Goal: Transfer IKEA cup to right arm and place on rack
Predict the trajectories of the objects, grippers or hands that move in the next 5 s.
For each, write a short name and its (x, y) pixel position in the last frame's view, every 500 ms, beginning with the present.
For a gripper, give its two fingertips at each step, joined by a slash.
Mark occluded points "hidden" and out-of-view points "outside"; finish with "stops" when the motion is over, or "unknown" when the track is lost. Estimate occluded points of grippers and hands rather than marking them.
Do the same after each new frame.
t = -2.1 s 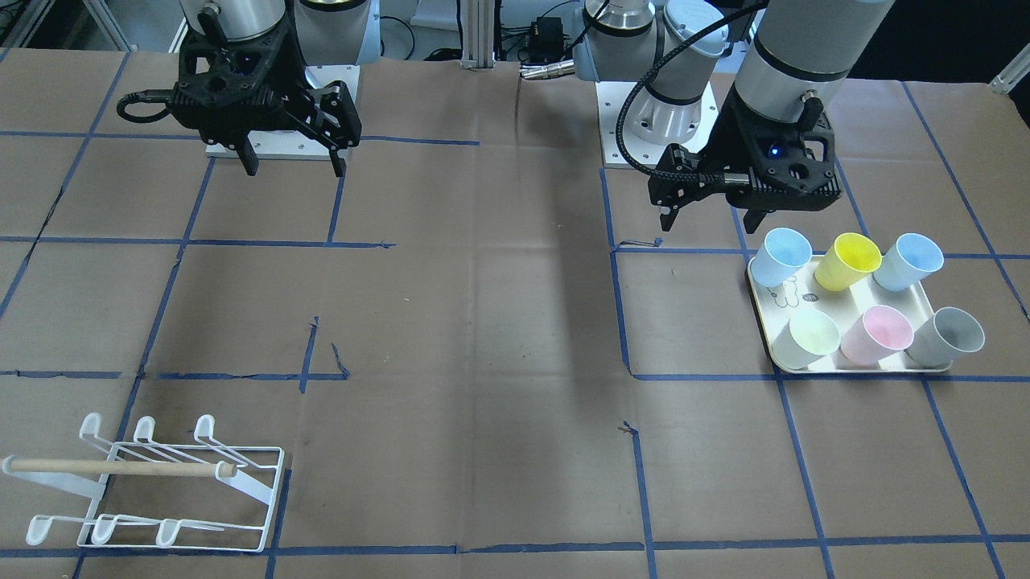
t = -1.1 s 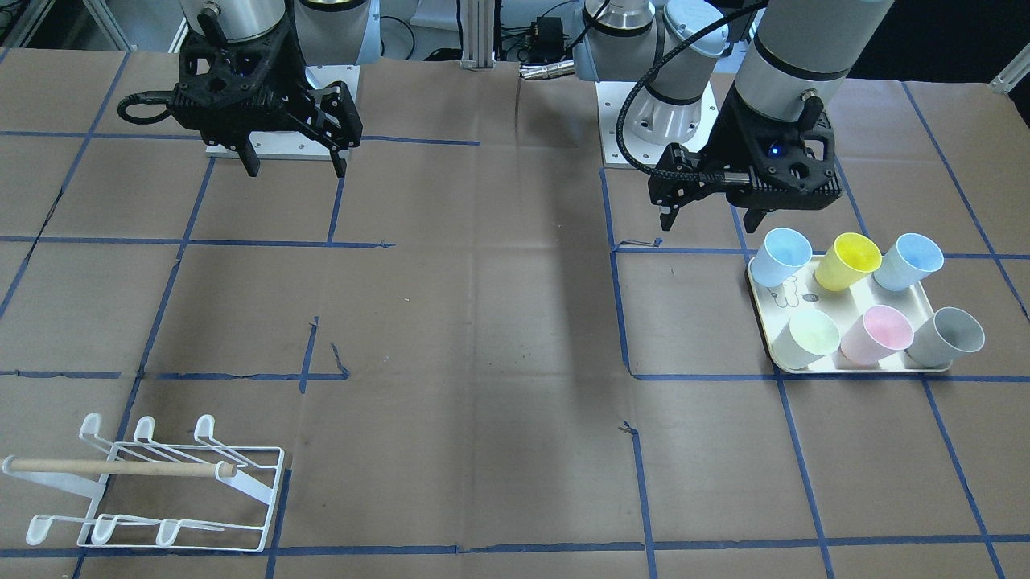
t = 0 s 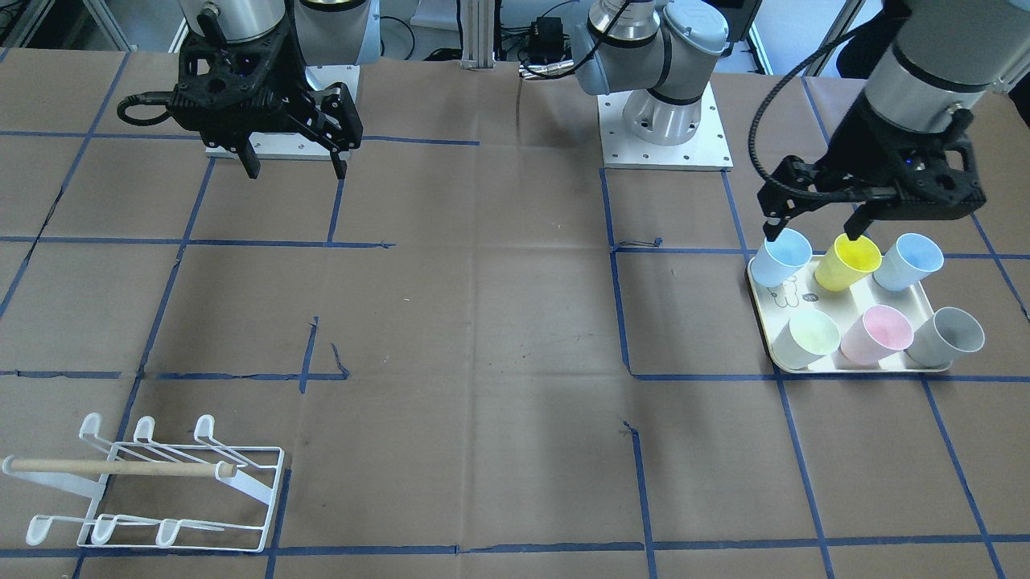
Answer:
white cup: (806, 338) (806, 338) (806, 338) (806, 338) (806, 338) (806, 338) (806, 338) (821, 335) (852, 330) (882, 325) (872, 332)
robot's left gripper: (848, 235)/(774, 236) (907, 239)/(836, 240) (890, 276)/(823, 275) (853, 301)/(793, 299) (834, 311)/(778, 309) (823, 319)/(769, 318) (818, 323)/(766, 323) (807, 328)/(780, 328) (808, 330)/(806, 330) (852, 314)/(850, 314) (878, 299)/(876, 299)
robot's right gripper: (340, 175)/(262, 174) (341, 176)/(263, 175) (341, 177)/(263, 176) (345, 205)/(269, 205) (354, 254)/(278, 255) (373, 288)/(299, 288) (393, 300)/(324, 299) (410, 329)/(352, 326) (414, 333)/(367, 334) (421, 315)/(390, 323) (415, 279)/(404, 301)

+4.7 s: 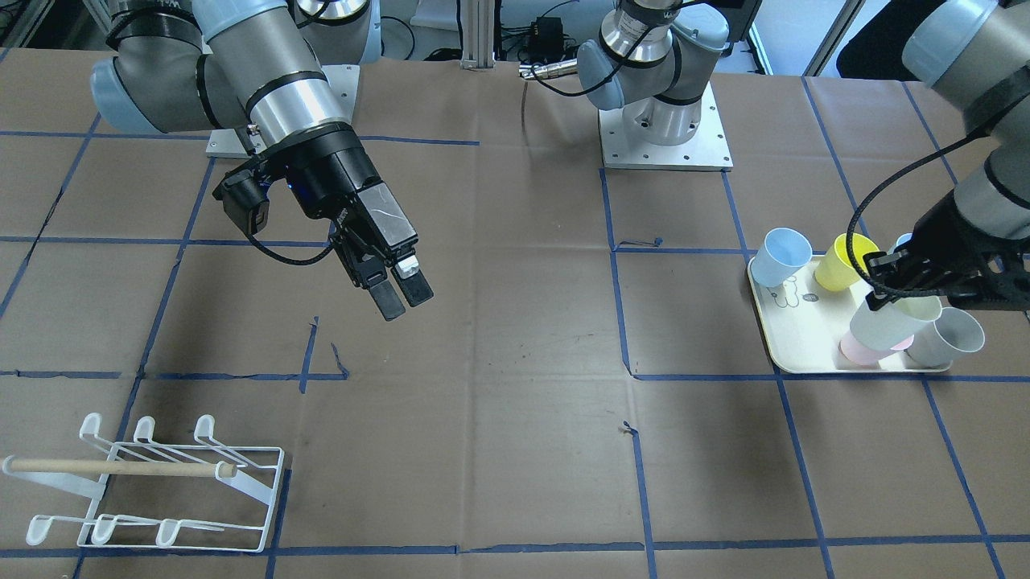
white cup: (892, 323) (863, 337) (821, 348) (748, 355) (680, 352) (624, 329) (571, 309) (546, 298) stops
robot's left gripper: (871, 305)/(869, 305) (862, 302)/(860, 302) (821, 330)/(819, 329) (768, 353)/(766, 352) (661, 315)/(660, 313) (589, 284)/(587, 282) (545, 271)/(544, 270) (539, 268)/(537, 267) stops
robot's right gripper: (422, 304)/(398, 316) (411, 272)/(405, 296) (401, 270)/(402, 294) (406, 278)/(407, 295) (411, 285)/(427, 289) (440, 290)/(452, 291) (471, 293)/(477, 294) (490, 302)/(492, 302) (507, 308)/(506, 307) (523, 318)/(519, 315) (529, 321)/(524, 317)

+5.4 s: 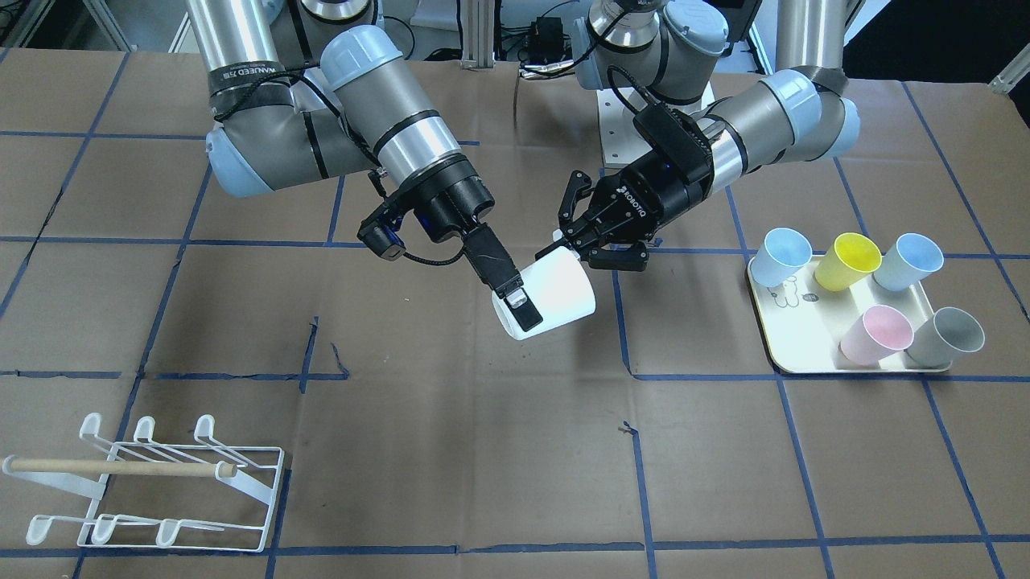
white cup: (544, 294) (545, 294) (546, 294) (547, 293) (545, 294) (495, 321) (417, 356) (284, 407) (181, 477) (122, 537) (146, 537)
robot's left gripper: (539, 266)/(537, 264) (539, 265)/(538, 263) (540, 267)/(538, 265) (555, 286)/(532, 255) (594, 300)/(545, 238) (681, 326)/(619, 267) (754, 372)/(681, 329) (775, 358)/(697, 336) (785, 265)/(712, 263) (794, 218)/(721, 225) (843, 210)/(772, 211)
robot's right gripper: (533, 323)/(528, 320) (534, 323)/(530, 320) (535, 322)/(530, 320) (535, 322)/(530, 319) (536, 322)/(531, 320) (519, 332)/(517, 329) (409, 385)/(415, 380) (272, 435)/(252, 439) (160, 494)/(105, 501) (136, 559)/(65, 568) (150, 557)/(85, 564)

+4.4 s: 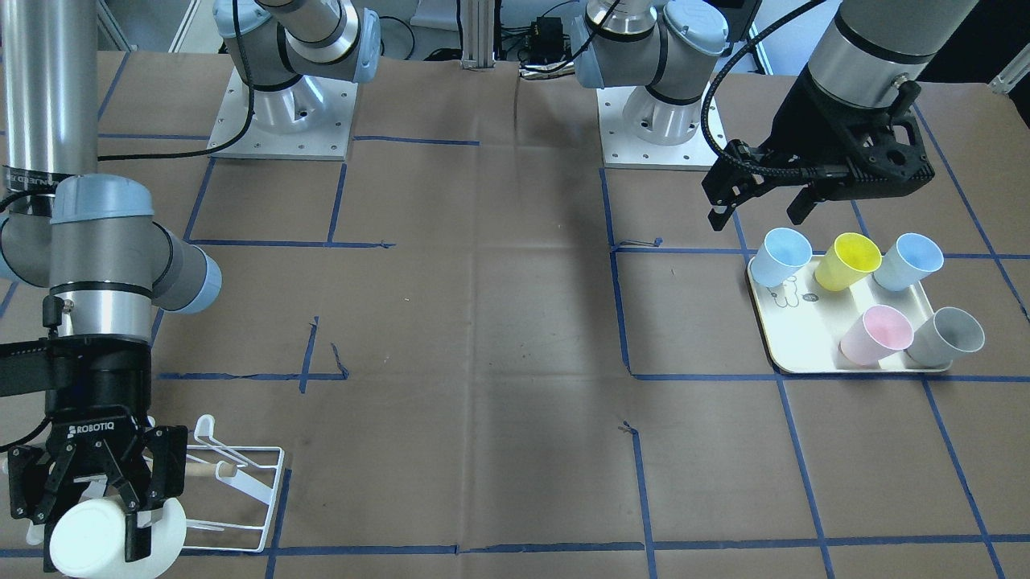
white cup: (116, 537) (140, 537) (164, 537) (184, 537) stops
light blue cup: (781, 257) (781, 257) (781, 257) (781, 257) (781, 257) (781, 257) (781, 257) (781, 258) (785, 259) (797, 260) (834, 253)
robot's left gripper: (788, 223)/(716, 229) (828, 213)/(756, 216) (860, 197)/(796, 195) (846, 195)/(788, 190) (828, 214)/(773, 210) (795, 230)/(744, 227) (784, 243)/(734, 241) (785, 246)/(737, 244) (770, 248)/(754, 247) (772, 248)/(771, 248) (815, 237)/(813, 237)
robot's right gripper: (131, 553)/(61, 562) (147, 559)/(80, 566) (166, 548)/(104, 554) (183, 535)/(105, 542) (174, 525)/(88, 534) (178, 454)/(76, 473) (290, 304)/(201, 338) (350, 247)/(301, 289) (343, 234)/(347, 274) (337, 243)/(359, 280) (336, 244)/(359, 281)

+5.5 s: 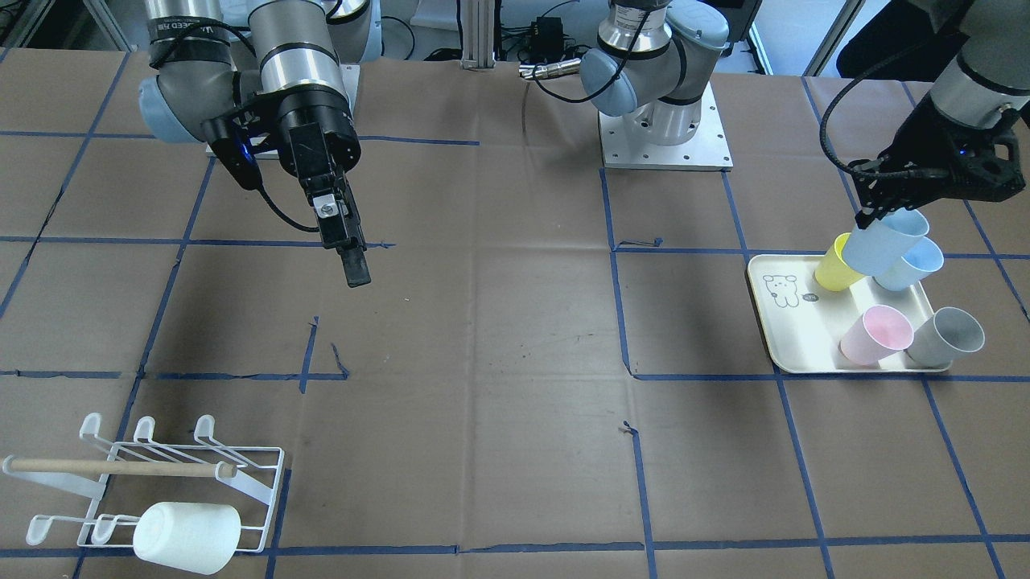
light blue cup: (884, 241) (864, 284) (816, 337) (749, 352) (676, 353) (609, 348) (566, 322) (560, 320) stops
robot's left gripper: (872, 226)/(870, 226) (850, 254)/(848, 253) (799, 297)/(798, 295) (755, 333)/(754, 331) (677, 342)/(675, 340) (606, 317)/(605, 315) (561, 290)/(560, 288) stops
robot's right gripper: (337, 248)/(359, 283) (337, 250)/(360, 284) (341, 248)/(366, 281) (349, 249)/(373, 280) (382, 260)/(399, 282) (414, 273)/(424, 284) (453, 276)/(455, 280) (476, 275)/(474, 276) (508, 285)/(505, 284) (537, 319)/(530, 313) (550, 341)/(541, 333)

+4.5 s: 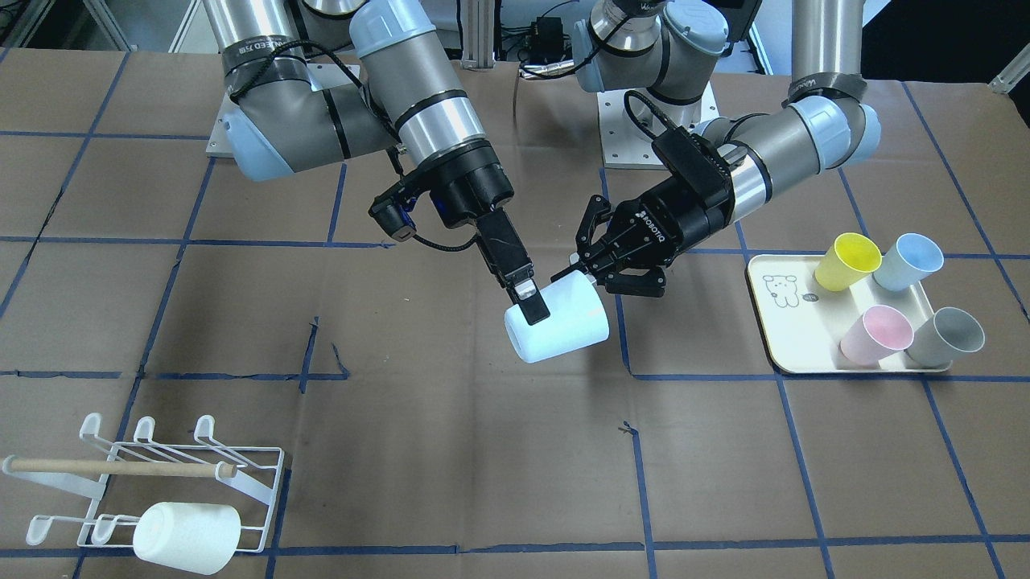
light blue cup: (557, 318) (557, 317) (558, 316) (559, 315) (561, 313) (562, 311) (517, 326) (391, 372) (266, 418) (147, 467) (52, 528)
robot's left gripper: (554, 289)/(553, 287) (555, 289)/(553, 287) (554, 288)/(553, 287) (555, 289)/(553, 286) (558, 292)/(553, 284) (575, 308)/(546, 264) (648, 326)/(594, 261) (763, 369)/(691, 312) (844, 388)/(758, 359) (813, 297)/(732, 294) (758, 253)/(682, 260)
robot's right gripper: (538, 320)/(530, 315) (550, 341)/(541, 333) (552, 343)/(543, 335) (552, 344)/(543, 336) (552, 347)/(544, 339) (553, 346)/(545, 339) (553, 345)/(545, 338) (508, 373)/(504, 365) (332, 446)/(323, 440) (106, 504)/(75, 498) outside

